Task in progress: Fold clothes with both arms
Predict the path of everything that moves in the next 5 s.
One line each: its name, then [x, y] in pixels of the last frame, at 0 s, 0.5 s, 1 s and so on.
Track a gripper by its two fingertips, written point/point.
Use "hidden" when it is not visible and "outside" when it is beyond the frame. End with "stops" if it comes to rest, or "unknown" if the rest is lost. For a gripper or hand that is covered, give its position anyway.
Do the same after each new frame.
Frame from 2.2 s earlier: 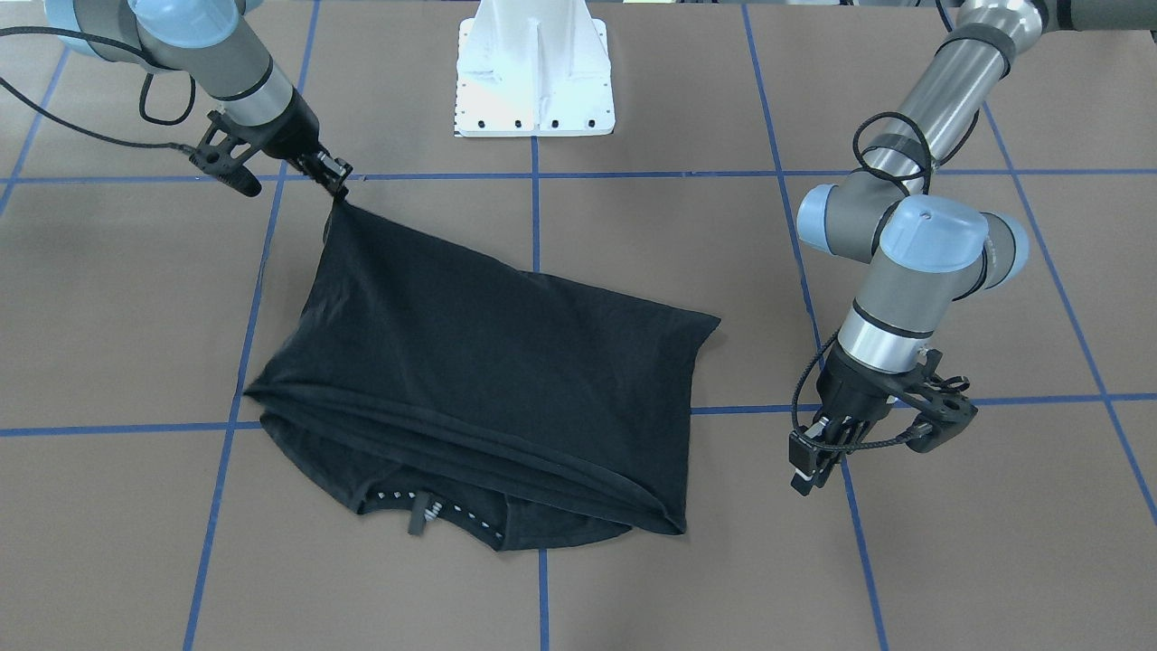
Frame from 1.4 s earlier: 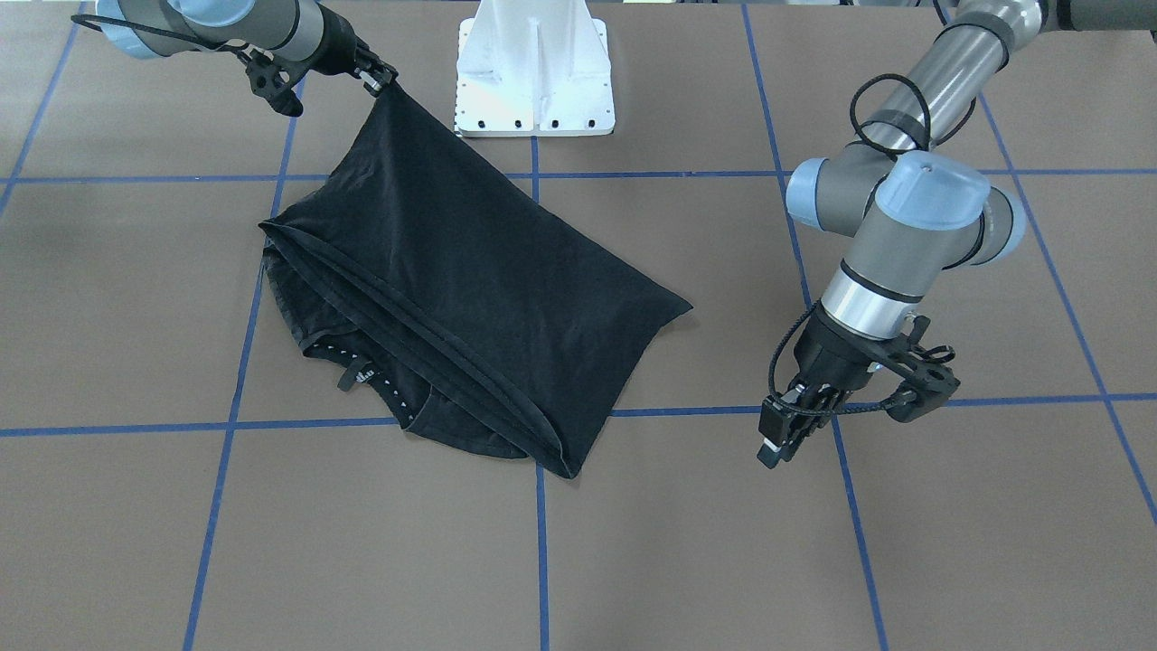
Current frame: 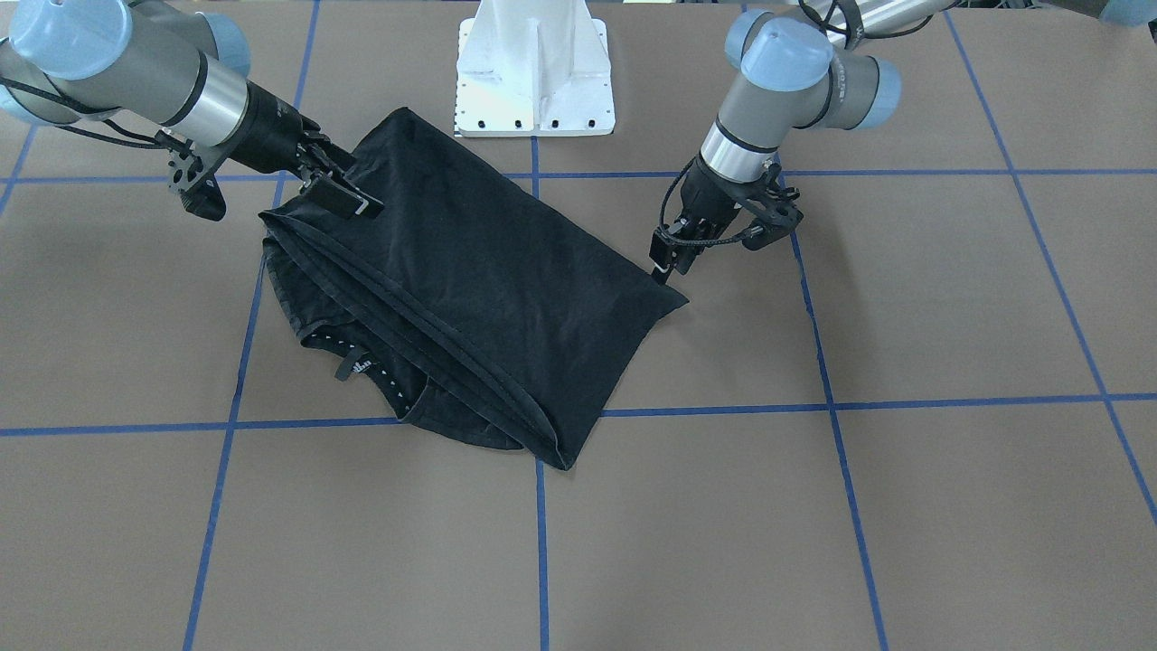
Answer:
black T-shirt: [463, 298] [463, 298] [463, 298] [463, 298] [464, 300] [493, 345] [519, 393] [522, 399] [526, 405] stops
robot's left gripper: [678, 272]/[657, 282] [679, 285]/[659, 296] [682, 289]/[659, 301] [679, 299]/[658, 310] [672, 313]/[671, 314] [694, 394]/[693, 394] [668, 532]/[667, 532] [680, 550]/[646, 559] [728, 449]/[685, 454] [754, 351]/[710, 353] [778, 298]/[733, 298]
robot's right gripper: [380, 212]/[354, 169] [376, 225]/[350, 182] [374, 227]/[348, 184] [375, 226]/[349, 183] [377, 224]/[351, 182] [375, 223]/[349, 181] [356, 238]/[331, 199] [375, 272]/[350, 240] [446, 259]/[400, 241] [466, 230]/[406, 233] [456, 225]/[420, 233]

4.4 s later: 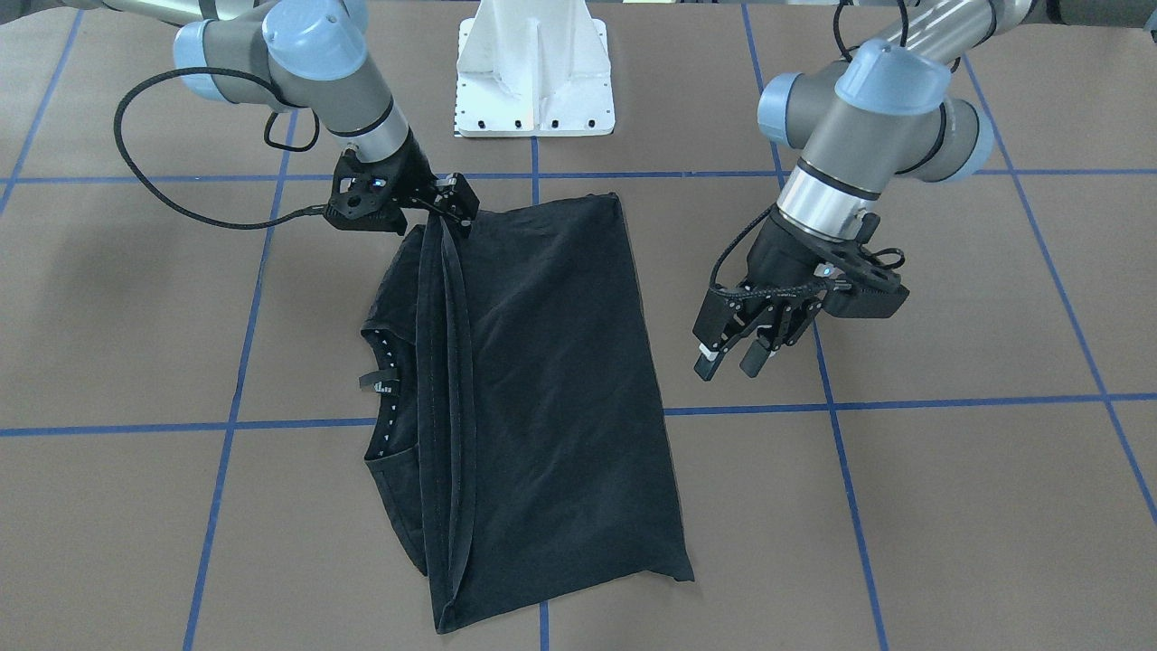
black T-shirt: [528, 409] [528, 409] [528, 409] [526, 407] [524, 402] [521, 397] [518, 393] stops
robot's left gripper: [745, 375]/[702, 377] [776, 305]/[731, 305] [777, 294]/[732, 294] [774, 292]/[728, 291] [772, 288]/[727, 287] [769, 280]/[724, 279] stops
robot's right gripper: [466, 236]/[407, 234] [459, 225]/[414, 233] [453, 230]/[430, 237] [453, 234]/[438, 239] [448, 237]/[448, 237] [434, 226]/[434, 226] [416, 212]/[416, 212] [423, 213]/[422, 213] [417, 201]/[384, 197] [433, 208]/[406, 197] [431, 219]/[406, 204]

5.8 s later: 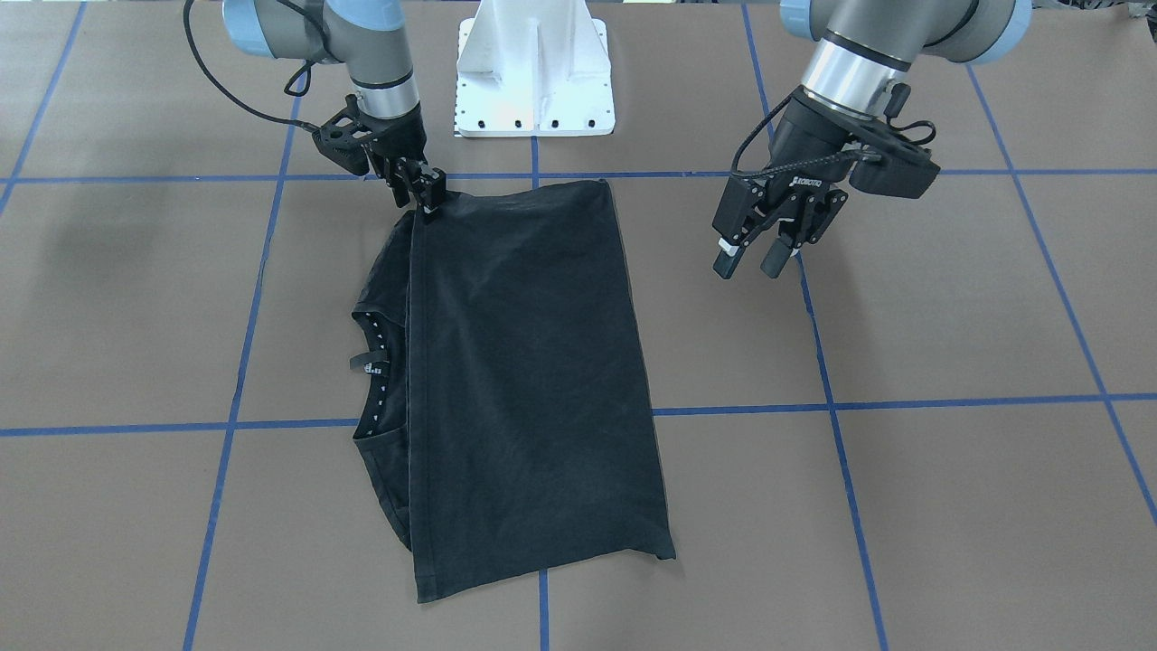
robot's left gripper: [766, 275]/[722, 275] [766, 275]/[722, 274] [766, 274]/[721, 274] [766, 274]/[721, 274] [765, 273]/[721, 272] [762, 270]/[718, 269] [753, 265]/[713, 268] [701, 249]/[672, 257] [665, 220]/[646, 233] [633, 195]/[620, 209] [625, 178]/[611, 192]
robot's right gripper: [429, 224]/[405, 209] [429, 226]/[401, 208] [425, 230]/[398, 212] [421, 231]/[399, 216] [417, 231]/[403, 222] [410, 226]/[410, 226] [411, 224]/[411, 224] [407, 217]/[407, 217] stops

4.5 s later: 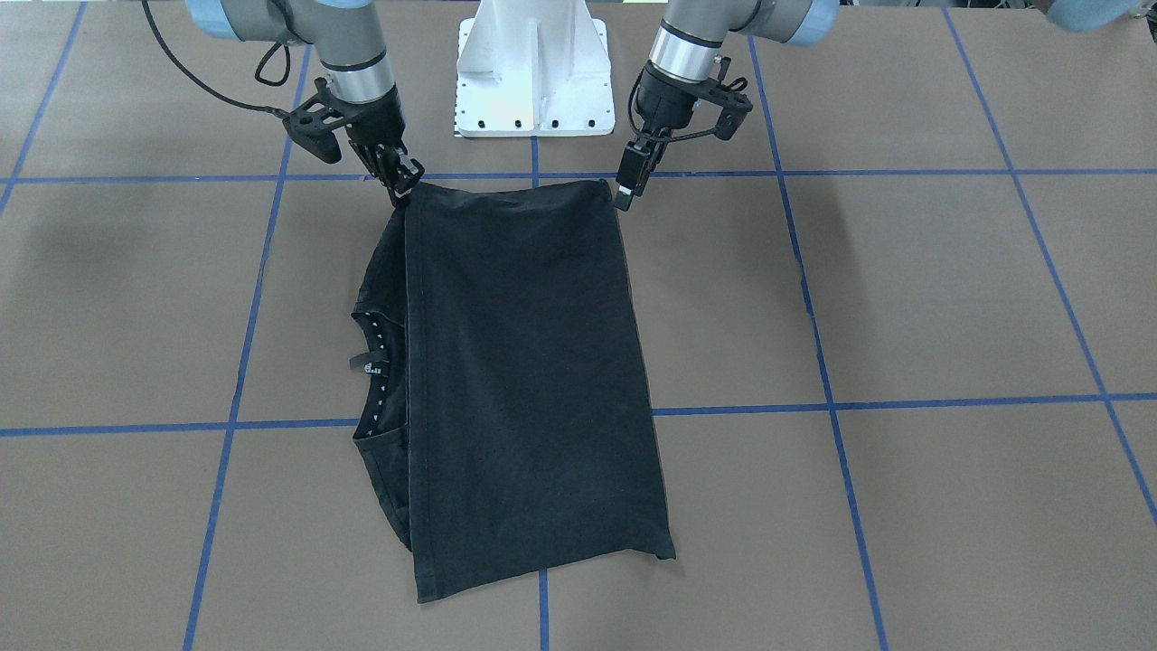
black T-shirt: [515, 387] [515, 387] [515, 387] [515, 387] [515, 387] [512, 376] [509, 363] [505, 350] [501, 340] [497, 330] [498, 350]
robot's left gripper: [633, 195]/[620, 209] [625, 178]/[611, 192] [617, 172]/[603, 185] [613, 176]/[600, 189] [609, 183]/[597, 194] [602, 194]/[601, 194] [607, 181]/[607, 181] [618, 145]/[618, 146] [603, 125]/[603, 125] [605, 134]/[605, 134] [623, 193]/[623, 194]
robot's right gripper: [402, 209]/[402, 209] [403, 209]/[403, 209] [403, 209]/[403, 209] [403, 209]/[403, 209] [404, 209]/[404, 209] [403, 209]/[403, 209] [399, 208]/[399, 208] [389, 174]/[389, 174] [385, 147]/[385, 147] [366, 169]/[366, 169] [358, 237]/[358, 236]

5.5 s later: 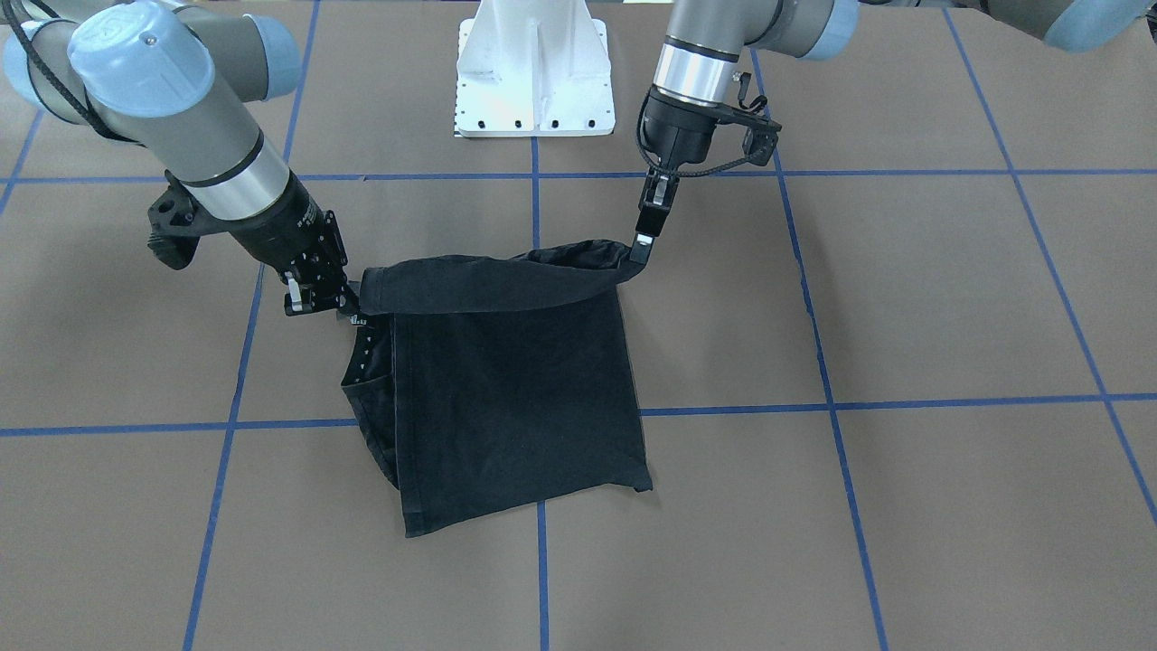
black T-shirt: [501, 382] [491, 402] [482, 423] [477, 434] stops
robot's left gripper: [638, 264]/[638, 264] [642, 338]/[642, 338] [662, 461]/[662, 464] [712, 529]/[705, 560] [731, 480]/[709, 522] [816, 361]/[764, 368] [997, 308]/[924, 290] outside/[1089, 262] outside/[1122, 241] outside/[1113, 228] outside/[1133, 238]
robot's right gripper: [353, 313]/[353, 313] [370, 396]/[370, 396] [371, 489]/[371, 488] [343, 590]/[337, 555] [279, 601]/[257, 525] [115, 518]/[66, 470] outside outside outside outside outside

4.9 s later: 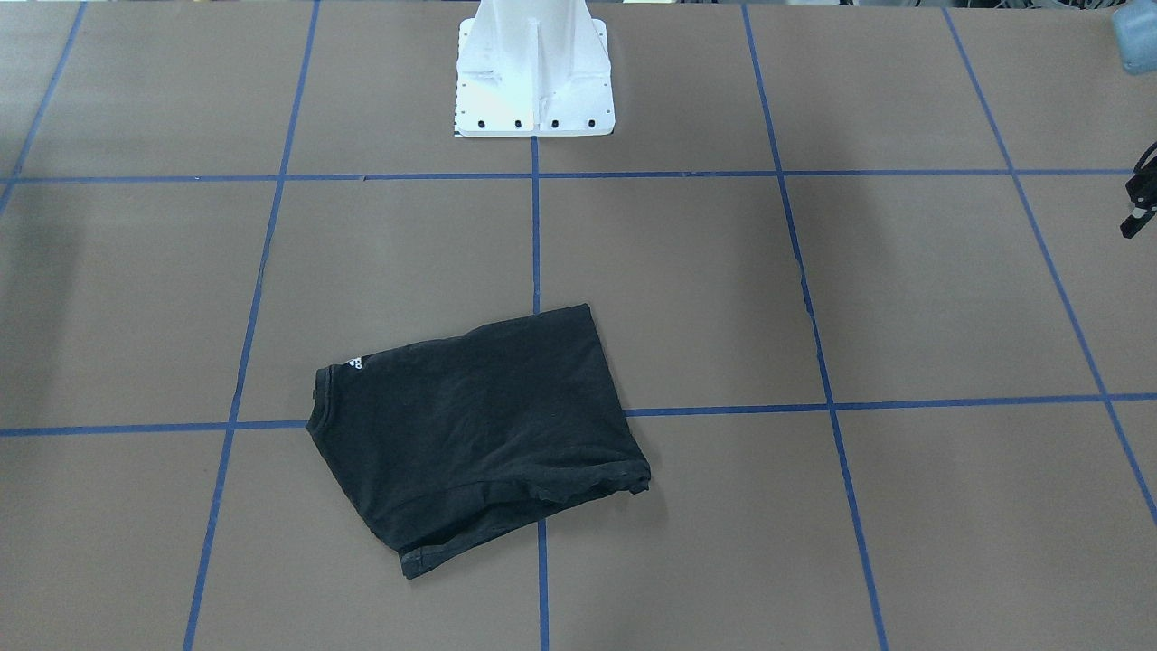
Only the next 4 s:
robot's left gripper: outside/[1129, 236] outside/[1155, 247] outside/[1155, 250] outside/[1151, 243] outside/[1155, 234] stops

